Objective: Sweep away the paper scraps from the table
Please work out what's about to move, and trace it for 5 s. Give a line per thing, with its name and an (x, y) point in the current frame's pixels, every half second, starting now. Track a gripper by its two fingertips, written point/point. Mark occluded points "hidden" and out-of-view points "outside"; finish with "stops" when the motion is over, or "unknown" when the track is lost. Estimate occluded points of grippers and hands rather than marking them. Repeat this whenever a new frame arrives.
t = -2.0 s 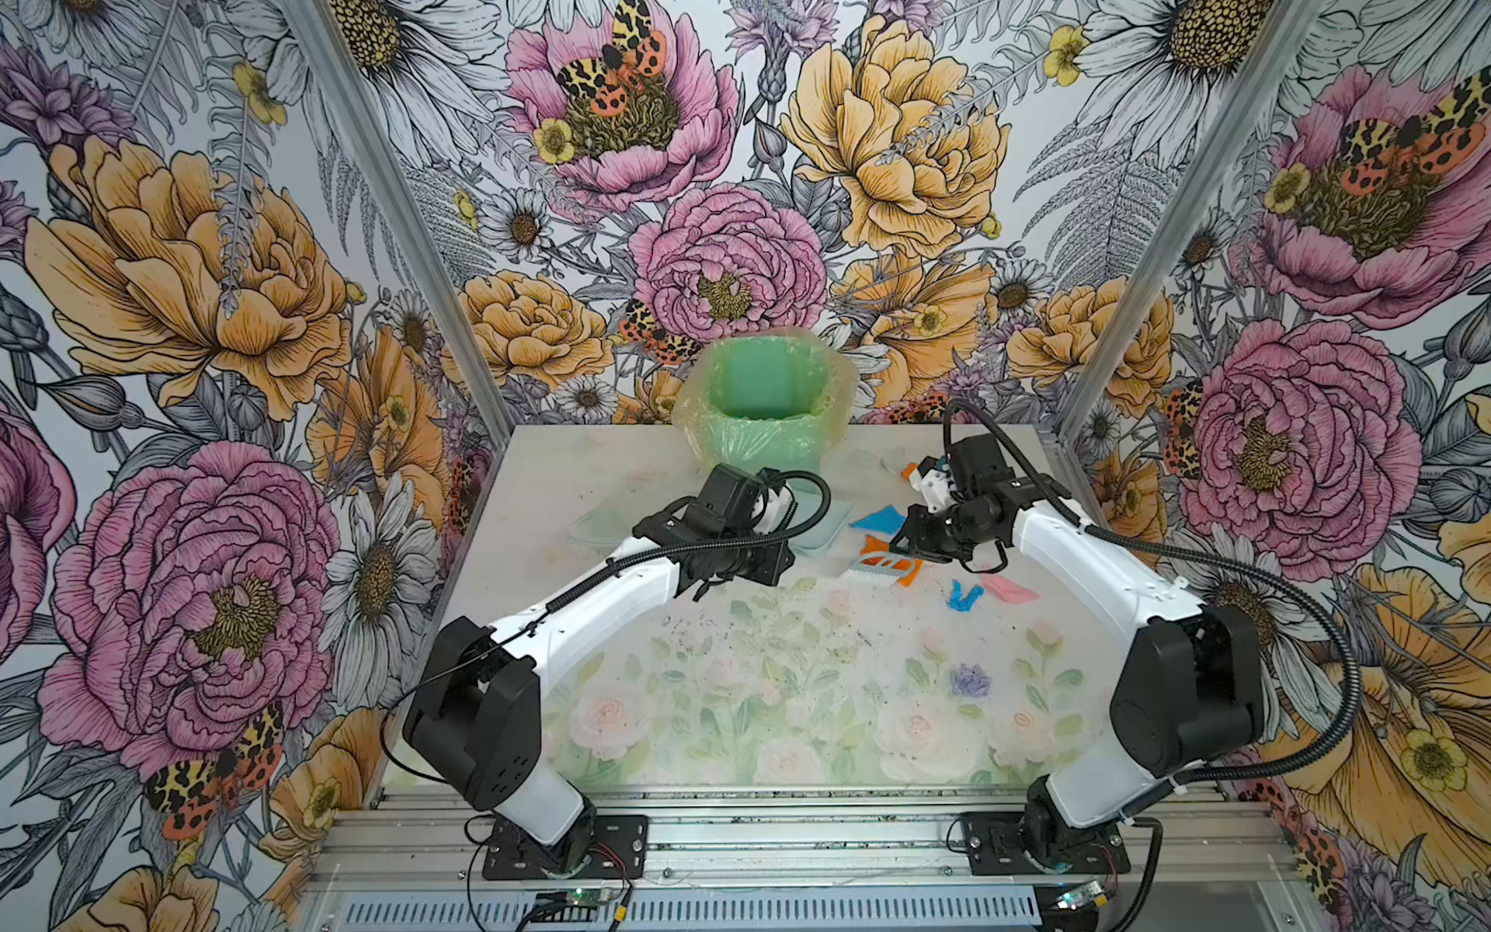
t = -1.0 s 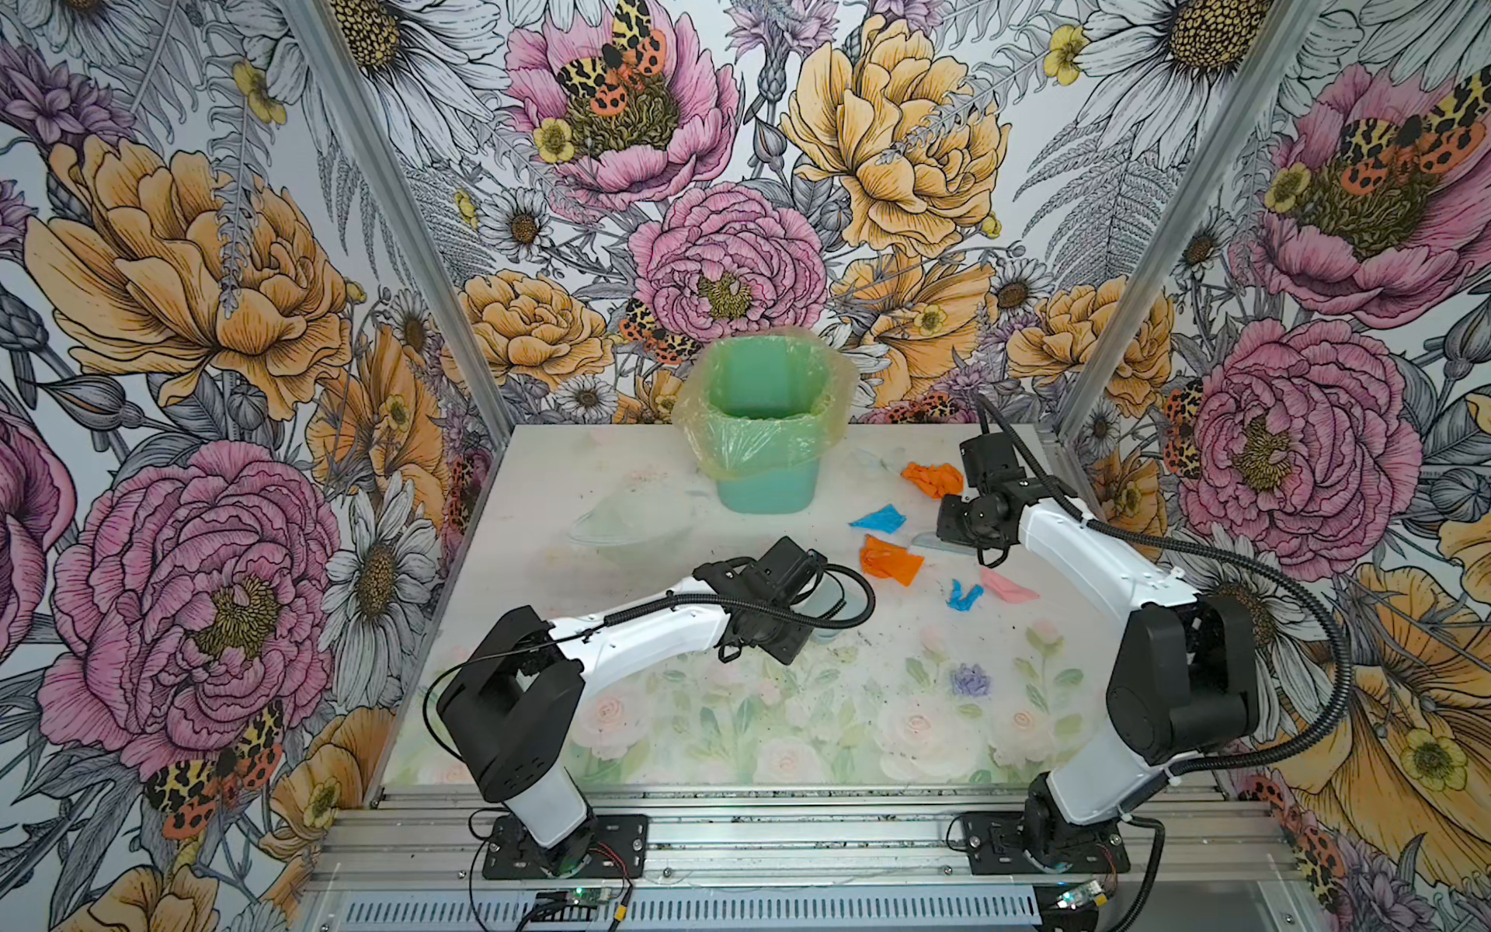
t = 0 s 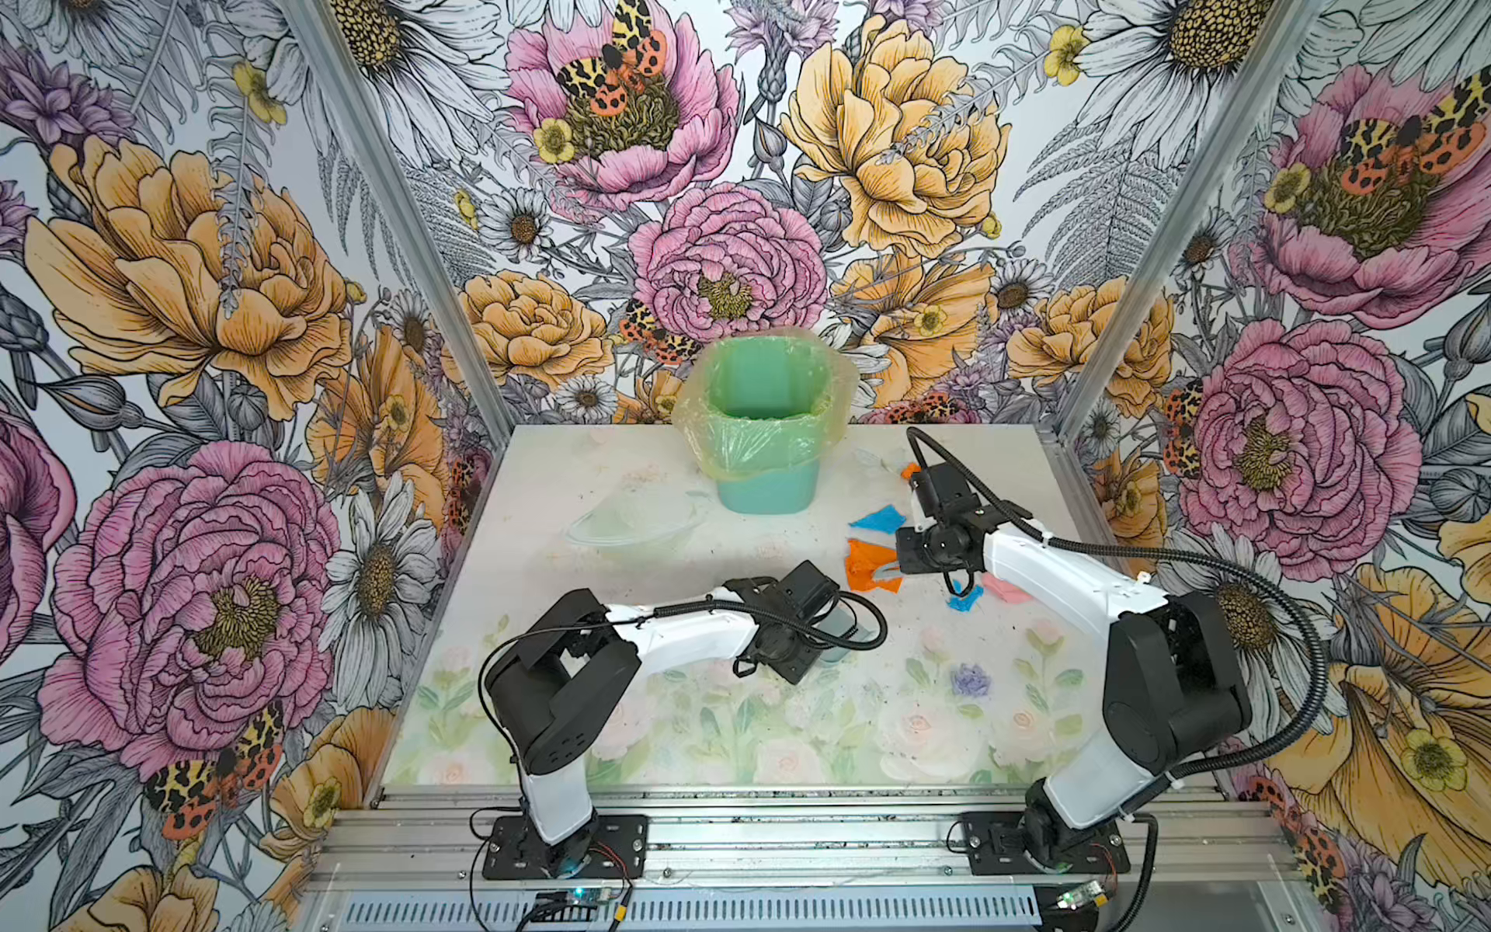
pale blue dustpan: (827, 627) (827, 627) (827, 627) (828, 627) (829, 627) (834, 617) (850, 580) (849, 518) (815, 432) (791, 379) (795, 367)
small hand brush: (899, 566) (890, 568) (884, 559) (879, 567) (877, 587) (905, 565) (949, 546) (960, 549) (960, 559) stops
orange paper scrap: (871, 566) (850, 580) (847, 584) (843, 599) (834, 621) (837, 613) (854, 578) (856, 518) (825, 430) (801, 375) (802, 362)
left gripper: (801, 634)/(813, 645) (801, 636)/(813, 647) (801, 636)/(813, 648) (802, 635)/(814, 647) (804, 634)/(815, 645) (807, 627)/(819, 638) (819, 595)/(831, 606) (816, 537)/(828, 549) (786, 456)/(798, 468) (767, 404)/(779, 416) (770, 391)/(781, 402)
right gripper: (899, 552)/(904, 566) (899, 552)/(904, 566) (893, 546)/(897, 560) (883, 555)/(889, 569) (878, 575)/(885, 587) (911, 553)/(917, 565) (961, 536)/(965, 548) (972, 539)/(977, 550) stops

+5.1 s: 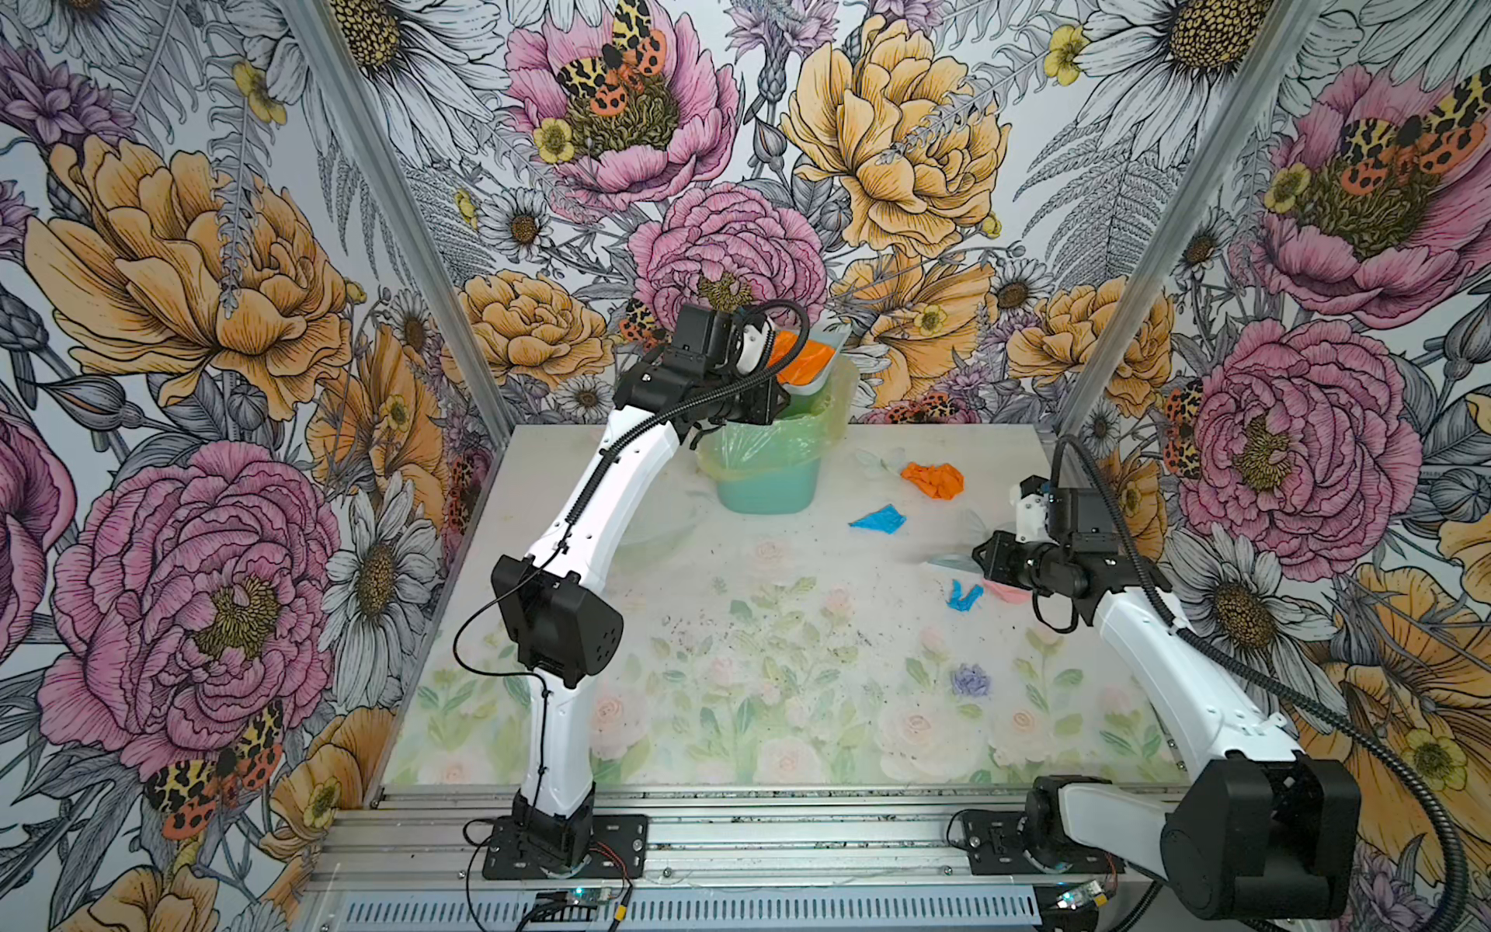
pale blue dustpan: (797, 366) (792, 357) (794, 356) (797, 330) (791, 301) (788, 296) (787, 298) (795, 329) (805, 365) (811, 412) (826, 445)
small hand brush: (962, 562) (962, 567) (962, 569) (962, 569) (962, 569) (962, 571) (962, 571) (970, 568) (979, 565) (984, 572) (989, 610)
orange paper scrap: (804, 361) (797, 352) (790, 360) hidden hidden (750, 301) hidden hidden hidden hidden hidden
left gripper: (771, 389)/(783, 401) (780, 382)/(788, 394) (784, 386)/(790, 396) (787, 366)/(791, 375) (787, 343)/(792, 354) (785, 338)/(790, 350) (783, 340)/(788, 352) (789, 365)/(795, 377) (796, 394)/(803, 406) (795, 440)/(805, 451) (798, 471)/(810, 483)
right gripper: (972, 550)/(976, 562) (973, 553)/(978, 565) (974, 555)/(978, 566) (974, 555)/(978, 566) (974, 555)/(978, 566) (972, 555)/(976, 566) (972, 555)/(976, 566) (982, 555)/(987, 567) (994, 556)/(999, 568) (999, 561)/(1004, 572) (995, 590)/(1002, 602)

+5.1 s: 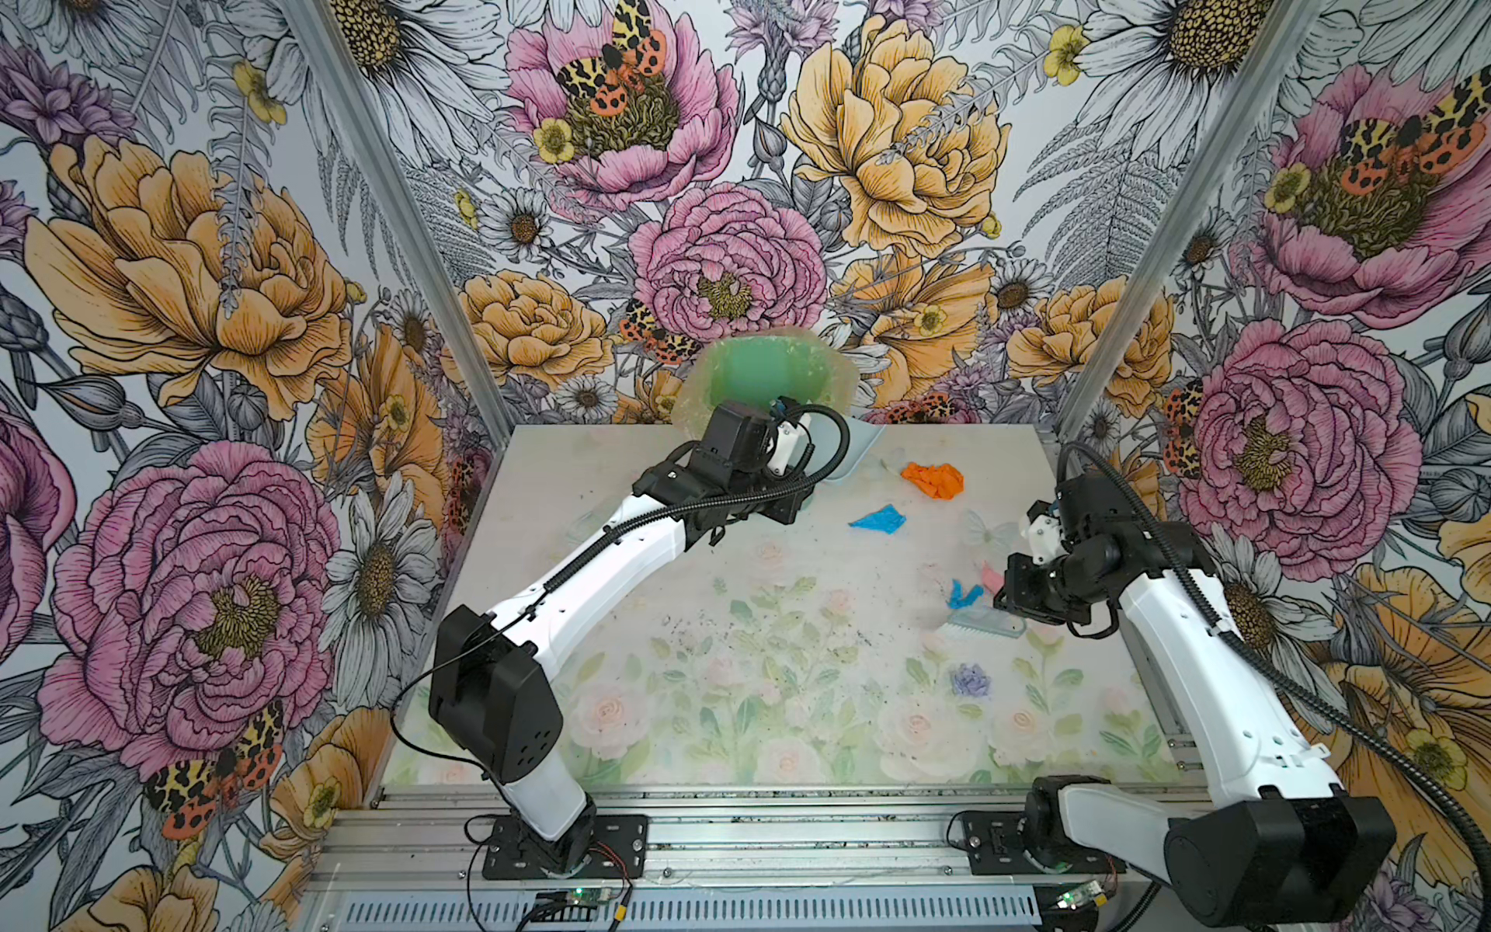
pale blue dustpan: (829, 452) (842, 480) (842, 505) (827, 526) (823, 549) (836, 575) (846, 589) (855, 600) (863, 610) (869, 620) (869, 622)
small hand brush: (990, 617) (979, 670) (958, 650) (936, 554) (956, 551) (965, 562) (961, 555) (954, 545) (947, 536) (938, 541) (921, 552)
purple paper scrap: (969, 680) (971, 674) hidden hidden (923, 564) (923, 562) (921, 562) (919, 562) stops
small blue paper scrap: (965, 596) (965, 596) hidden (969, 578) (969, 578) (963, 582) (959, 577) (956, 570) (953, 564) (952, 565) (943, 575)
left gripper: (799, 478)/(811, 489) (810, 504)/(822, 515) (810, 525)/(822, 537) (799, 544)/(810, 556) (795, 565)/(807, 577) (806, 587)/(818, 599) (815, 599)/(826, 611) (823, 608)/(833, 620) (830, 617)/(840, 629) stops
right gripper: (995, 596)/(1002, 608) (979, 647)/(991, 652) (956, 625)/(967, 630) (933, 533)/(943, 543) (956, 530)/(963, 541) (961, 541)/(968, 552) (958, 535)/(964, 547) (952, 525)/(958, 538) (947, 518)/(951, 532) (938, 524)/(943, 538) (923, 534)/(928, 548)

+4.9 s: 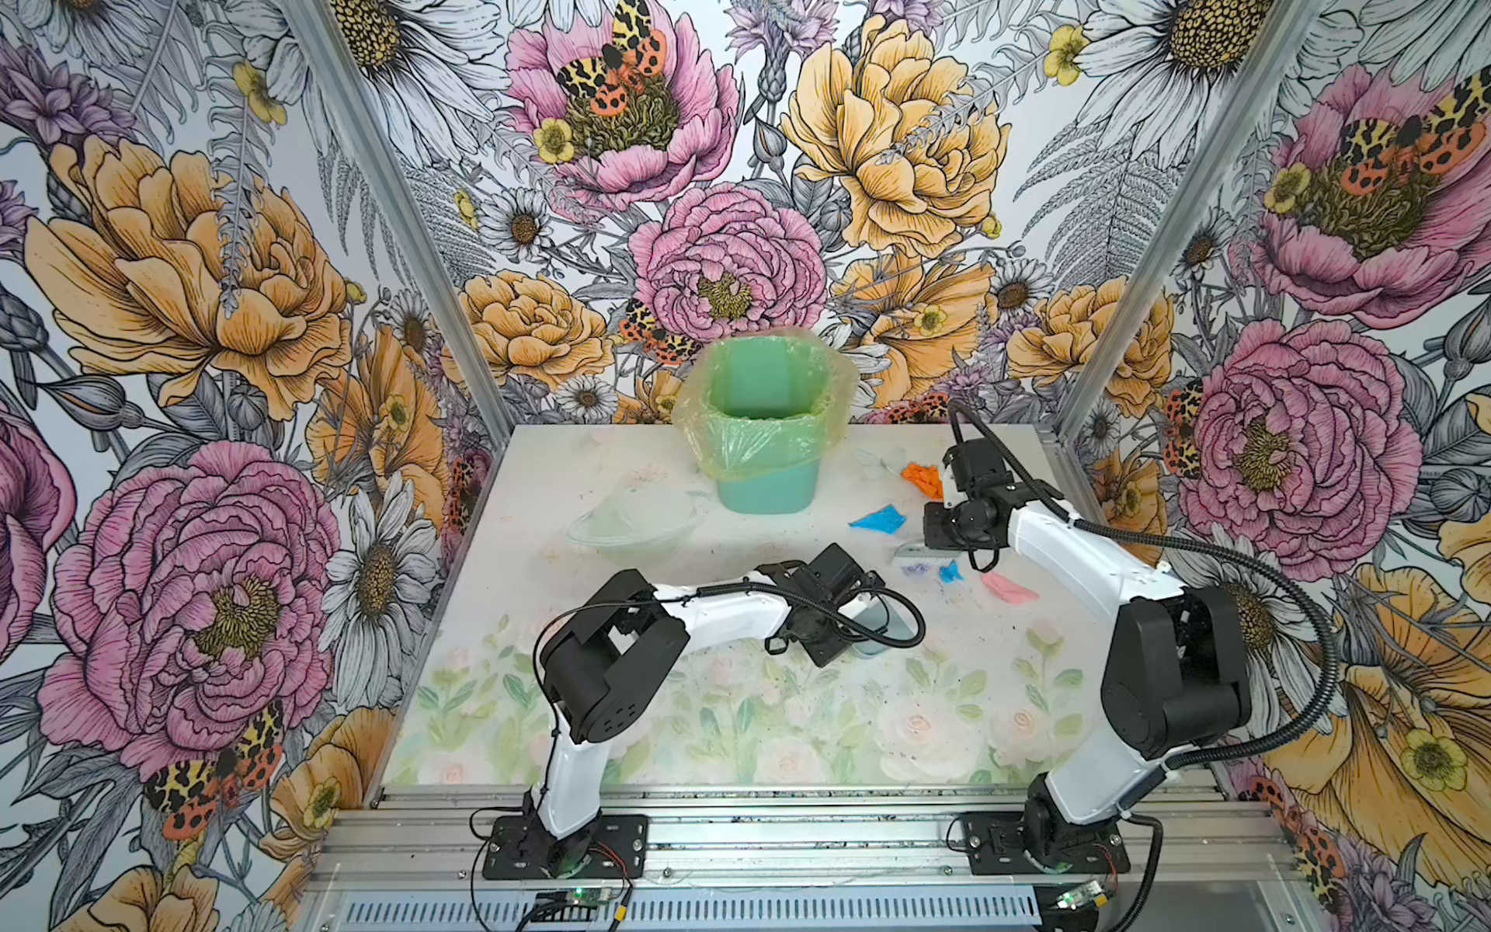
pale blue dustpan: (869, 622) (869, 622) (869, 622) (869, 622) (869, 622) (869, 622) (869, 622) (869, 622) (868, 613) (863, 569) (858, 525)
small hand brush: (925, 550) (906, 562) (932, 562) (932, 573) (920, 586) (923, 583) (936, 565) (915, 573) (907, 585) (935, 562) (963, 540)
purple paper scrap: (916, 566) (892, 576) (892, 577) (892, 582) (879, 601) (871, 613) (871, 613) (871, 614) (868, 609) (863, 564) (858, 520)
small blue paper scrap: (948, 571) (923, 589) (921, 586) (909, 594) (891, 612) (881, 621) (881, 620) (880, 622) (876, 623) (875, 580) (874, 537)
left gripper: (834, 627)/(843, 638) (834, 627)/(843, 638) (834, 627)/(843, 638) (834, 627)/(843, 638) (834, 627)/(843, 638) (834, 627)/(843, 638) (834, 627)/(843, 638) (834, 627)/(843, 638) (833, 619)/(843, 631) (829, 581)/(840, 593) (825, 543)/(837, 555)
right gripper: (925, 531)/(929, 545) (918, 545)/(923, 559) (932, 544)/(938, 558) (927, 555)/(934, 566) (923, 572)/(930, 584) (931, 569)/(938, 580) (941, 547)/(947, 559) (918, 555)/(923, 569) (917, 564)/(922, 578) (947, 543)/(951, 555) (976, 521)/(981, 533)

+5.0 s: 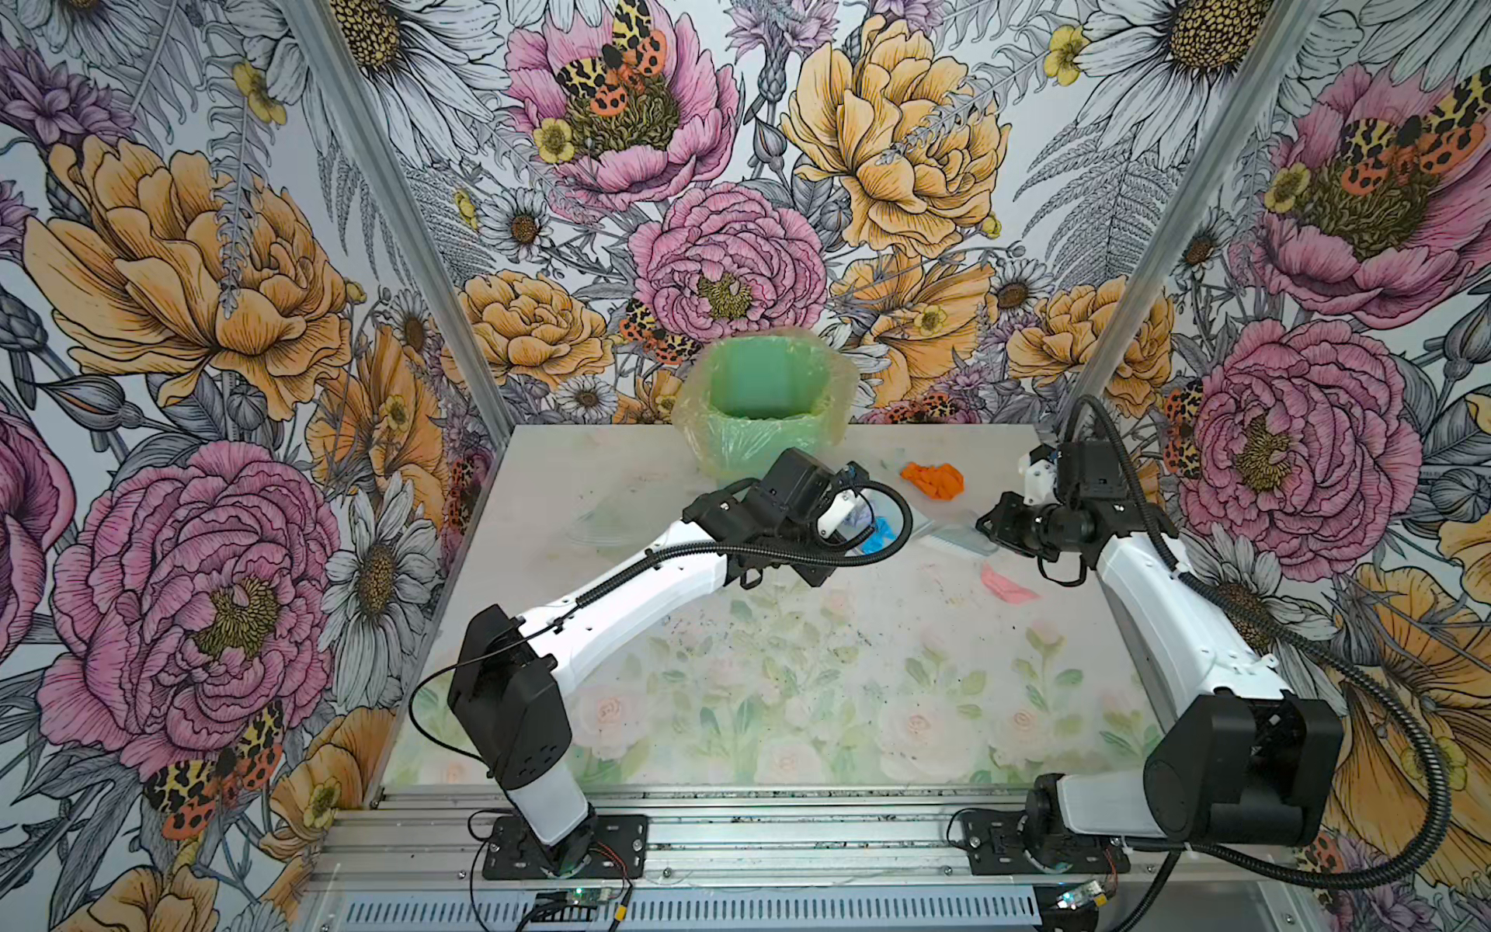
pale blue dustpan: (857, 522) (832, 412) (788, 376) (768, 356) (783, 356) (794, 353) (800, 355) (801, 334) (799, 316) stops
purple paper scrap: (857, 517) (827, 409) (783, 372) (763, 352) (778, 354) (787, 354) hidden hidden hidden hidden hidden
small blue paper scrap: (874, 534) (838, 422) (791, 381) (770, 359) (781, 359) (788, 359) hidden hidden hidden hidden hidden
left gripper: (825, 541)/(836, 552) (793, 441)/(805, 453) (764, 401)/(774, 413) (754, 380)/(763, 391) (769, 380)/(776, 391) (781, 377)/(787, 388) (788, 381)/(793, 391) (790, 365)/(794, 375) (790, 351)/(794, 363) stops

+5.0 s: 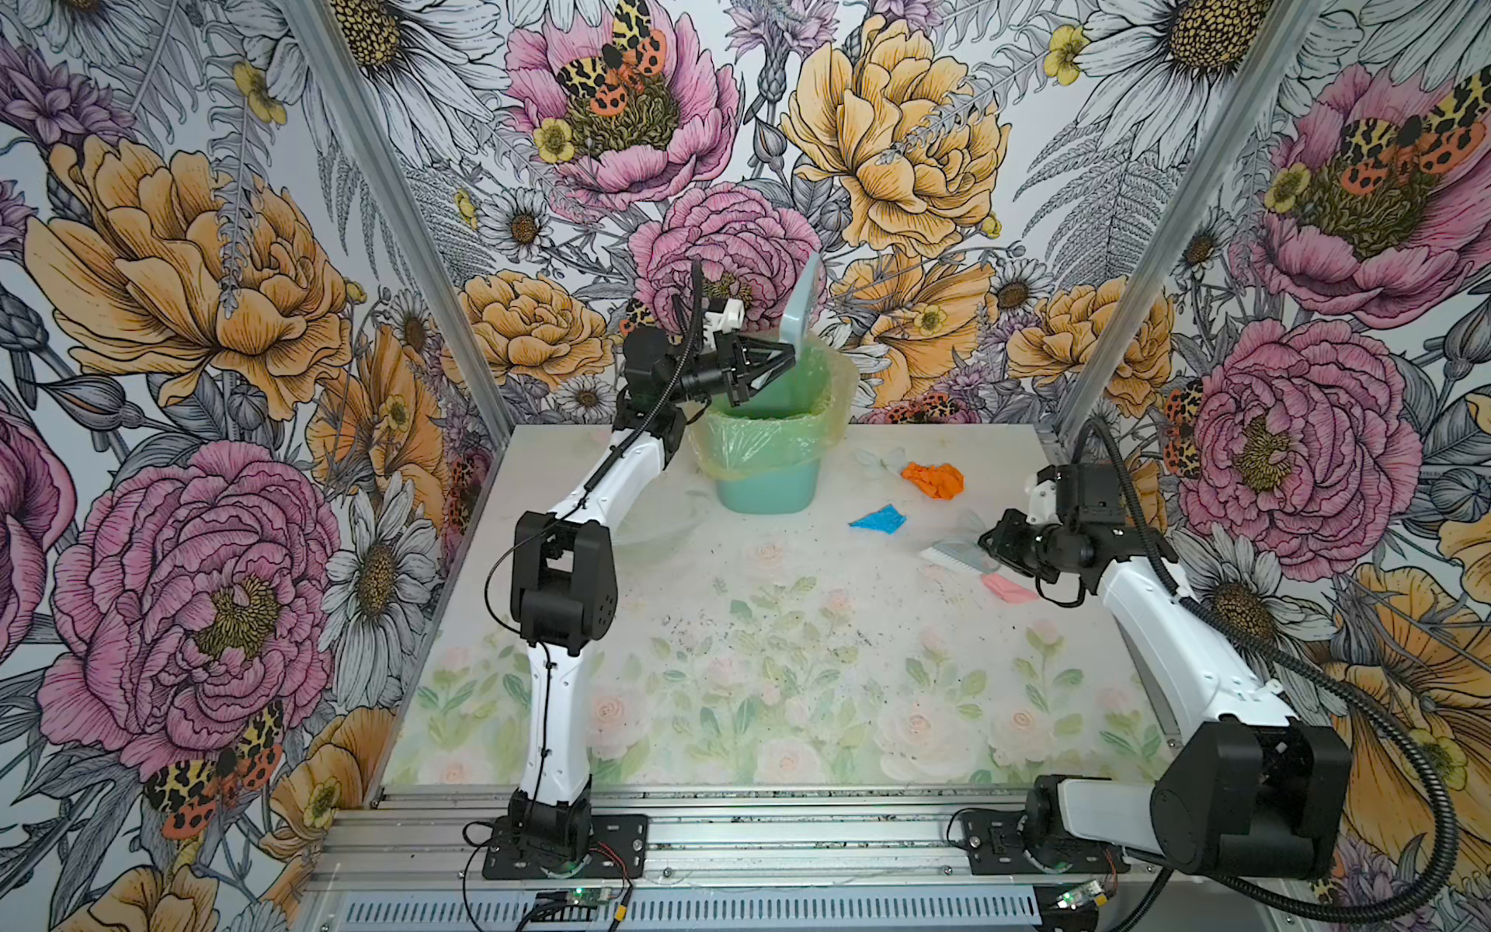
pale blue dustpan: (797, 308) (804, 333) (825, 385) (816, 447) (808, 507) (807, 535) (807, 564) (806, 589) (806, 592) (818, 596) (820, 596)
small hand brush: (962, 557) (967, 555) (967, 539) (947, 520) (930, 509) (919, 505) (908, 500) (897, 499) (888, 501) (871, 524) (850, 555)
triangular blue paper scrap: (878, 520) (878, 520) (878, 520) (878, 520) (878, 520) (878, 520) (878, 520) (878, 520) (878, 520) (860, 522) (839, 576)
left gripper: (790, 347)/(794, 359) (790, 366)/(794, 377) (803, 417)/(813, 428) (788, 473)/(800, 485) (781, 528)/(793, 539) (783, 555)/(796, 566) (786, 583)/(799, 593) (787, 608)/(801, 617) (787, 610)/(801, 620) (797, 615)/(811, 624) (799, 615)/(813, 624)
right gripper: (978, 538)/(983, 550) (983, 536)/(988, 548) (982, 523)/(986, 535) (965, 509)/(967, 523) (946, 505)/(948, 519) (933, 500)/(935, 514) (921, 495)/(921, 509) (909, 494)/(909, 508) (897, 494)/(897, 508) (883, 517)/(883, 531) (857, 543)/(860, 557)

